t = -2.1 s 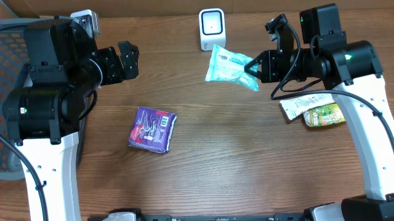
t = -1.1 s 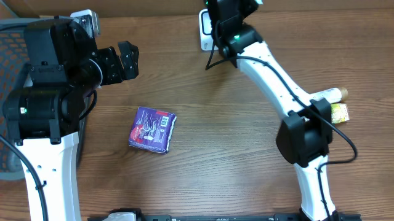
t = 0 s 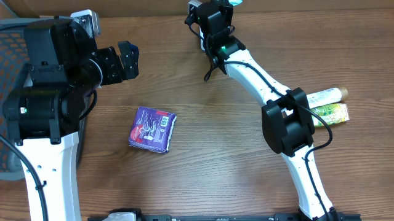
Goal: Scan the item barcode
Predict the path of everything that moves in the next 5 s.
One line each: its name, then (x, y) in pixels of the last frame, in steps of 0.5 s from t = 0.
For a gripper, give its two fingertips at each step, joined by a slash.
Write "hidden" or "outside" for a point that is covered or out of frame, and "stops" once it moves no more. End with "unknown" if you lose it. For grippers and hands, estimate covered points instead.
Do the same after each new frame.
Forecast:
teal wipes packet: (230, 2) (229, 7) (212, 26) (306, 58) (300, 76) stops
purple Carefree pack: (153, 130) (153, 130) (153, 130) (153, 130) (153, 130) (153, 130) (153, 130) (152, 130) (154, 131) (182, 123) (191, 123)
robot's right gripper: (226, 3)/(226, 3) (226, 9)/(226, 8) (234, 21)/(234, 21) (321, 65)/(321, 65) (315, 85)/(330, 97) (242, 70)/(259, 77) (167, 129)/(188, 133) (160, 140)/(174, 141) (165, 139)/(165, 139) (209, 120)/(221, 115) (172, 106)/(184, 103)

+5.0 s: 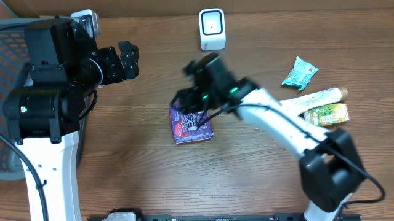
purple Carefree pack: (191, 123) (190, 119) (199, 106) (199, 105) (198, 105) (200, 101) (214, 85) (231, 61) (241, 36) (249, 5) (242, 4)
robot's right gripper: (172, 106)/(184, 103) (168, 144)/(178, 142) (222, 108)/(234, 110) (209, 102)/(232, 108) (202, 109)/(220, 116) (205, 113)/(207, 114) (223, 88)/(225, 89) (242, 74)/(243, 74) (255, 46)/(257, 46) (257, 9)/(258, 9) outside

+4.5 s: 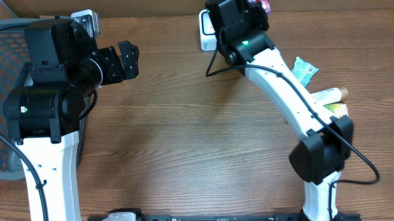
purple Carefree pack: (249, 5) (242, 4) (235, 3) (231, 4) (230, 6) (230, 8) (224, 18) (243, 34) (303, 55) (321, 73) (322, 73)
robot's right gripper: (257, 9)/(258, 9) outside (233, 5)/(234, 4) (232, 12)/(232, 11) (237, 16)/(238, 16) (236, 16)/(237, 16) (225, 26)/(226, 25) (233, 40)/(234, 39) (324, 63)/(325, 63) (312, 79)/(336, 95) (324, 62)/(358, 78)

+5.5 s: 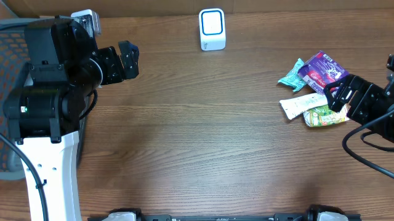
robot's left gripper: (96, 59)/(134, 51) (96, 59)/(134, 51) (96, 59)/(134, 51) (96, 59)/(134, 51) (96, 59)/(134, 51) (96, 59)/(134, 51) (79, 62)/(125, 64) (109, 112)/(148, 119) (118, 128)/(151, 134) stops
robot's right gripper: (324, 89)/(359, 105) (308, 76)/(348, 73) (296, 113)/(334, 106) (286, 125)/(319, 119) stops

